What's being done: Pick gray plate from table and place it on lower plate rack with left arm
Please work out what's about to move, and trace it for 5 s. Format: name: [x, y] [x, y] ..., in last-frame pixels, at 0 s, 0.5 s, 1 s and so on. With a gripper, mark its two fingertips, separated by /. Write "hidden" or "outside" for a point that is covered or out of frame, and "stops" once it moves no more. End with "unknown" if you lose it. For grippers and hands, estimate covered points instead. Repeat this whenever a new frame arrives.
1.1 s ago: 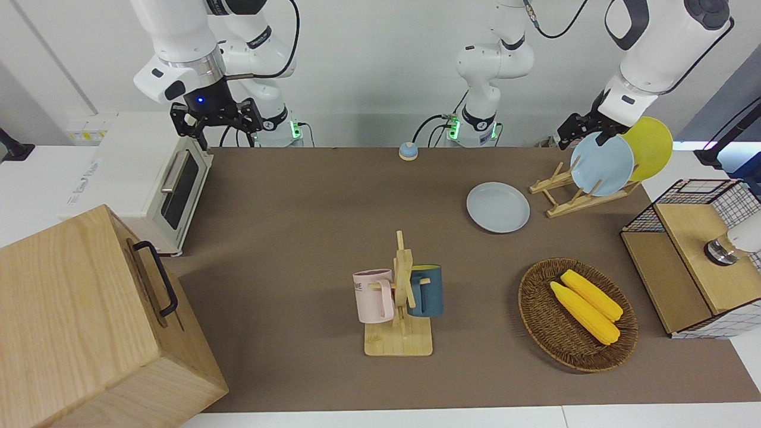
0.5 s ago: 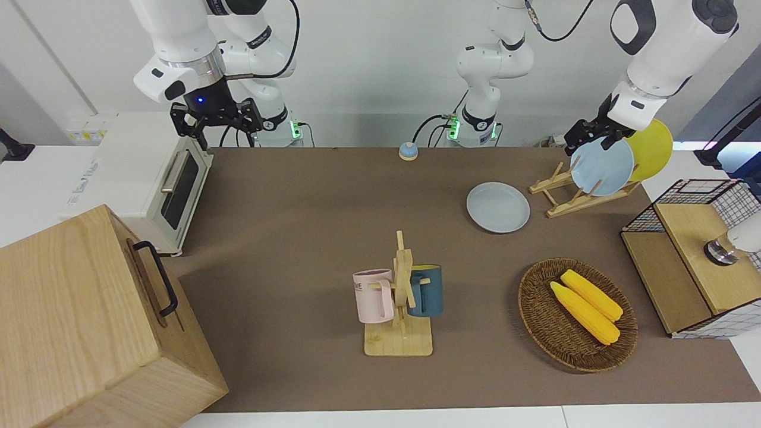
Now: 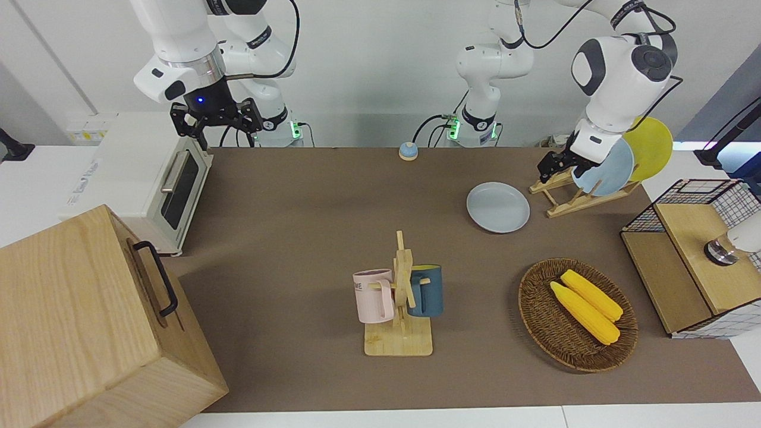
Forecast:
gray plate: [498, 207] [498, 207] [498, 207] [498, 207] [496, 208] [490, 210] [491, 211] [500, 207] [519, 199] [537, 190] [563, 176]
robot's left gripper: [544, 181]/[575, 176] [524, 195]/[553, 190] [509, 202]/[535, 197] [505, 206]/[530, 200] [508, 207]/[523, 203] [515, 206]/[516, 205] [515, 206]/[515, 205] [516, 206]/[517, 206] [539, 194]/[539, 194] [567, 176]/[567, 176] [592, 156]/[593, 156]

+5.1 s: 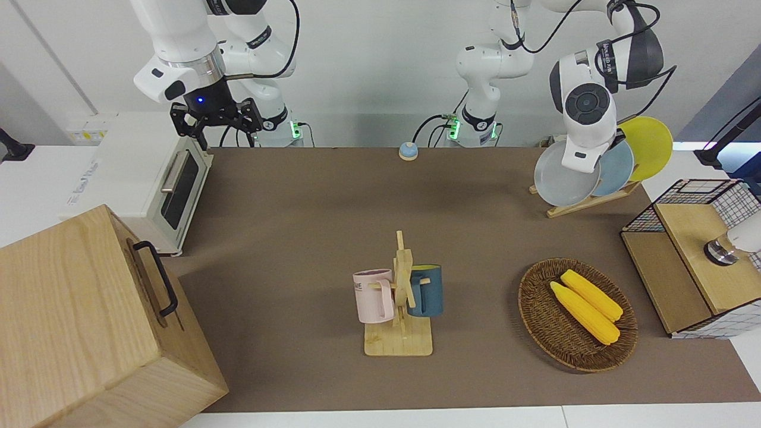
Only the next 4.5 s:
gray plate: [567, 174] [583, 172] [578, 177] [567, 178] stops
robot's left gripper: [596, 155]/[597, 155] [612, 150]/[613, 149] [603, 155]/[604, 154] [587, 158]/[587, 157] [582, 161]/[586, 158] [562, 172]/[588, 153] [542, 183]/[570, 164] [551, 169]/[581, 154] [562, 151]/[596, 146] [554, 150]/[589, 146]

